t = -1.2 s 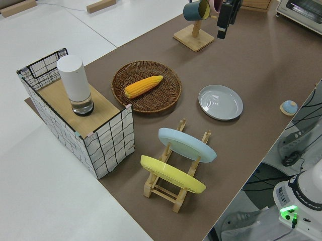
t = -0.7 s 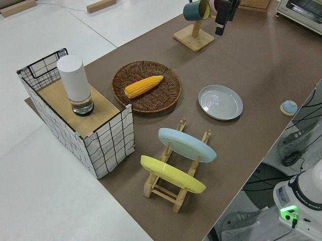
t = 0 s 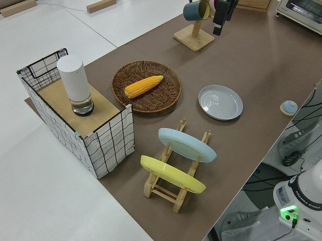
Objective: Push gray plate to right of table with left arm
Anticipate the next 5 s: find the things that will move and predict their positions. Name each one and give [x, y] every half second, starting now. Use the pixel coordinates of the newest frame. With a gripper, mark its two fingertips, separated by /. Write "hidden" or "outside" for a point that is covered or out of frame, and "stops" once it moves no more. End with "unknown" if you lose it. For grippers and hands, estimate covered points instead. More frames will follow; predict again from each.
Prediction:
gray plate: [221, 102] [221, 102] [221, 102] [221, 102] [221, 102] [221, 102] [221, 102] [220, 102] [223, 99] [230, 92] [237, 86]
robot gripper: [216, 34]/[227, 20] [209, 62]/[220, 46] [203, 88]/[215, 72] [207, 105]/[218, 88] [209, 115]/[220, 99] [210, 120]/[221, 104] [211, 121]/[218, 111] [212, 119]/[215, 115] [216, 114]/[218, 112] [223, 107]/[225, 105] [230, 100]/[232, 98]

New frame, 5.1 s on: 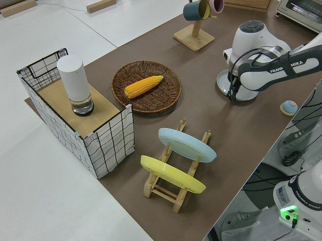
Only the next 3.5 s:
gray plate: [237, 85] [254, 74] [265, 64] [270, 59] [271, 57] stops
robot gripper: [231, 99]/[233, 97] [249, 88]/[251, 85] [261, 78]/[262, 76] [266, 73]/[268, 69] [268, 71]/[271, 65] [261, 67]/[267, 58] [250, 61]/[258, 50] [239, 56]/[249, 42]

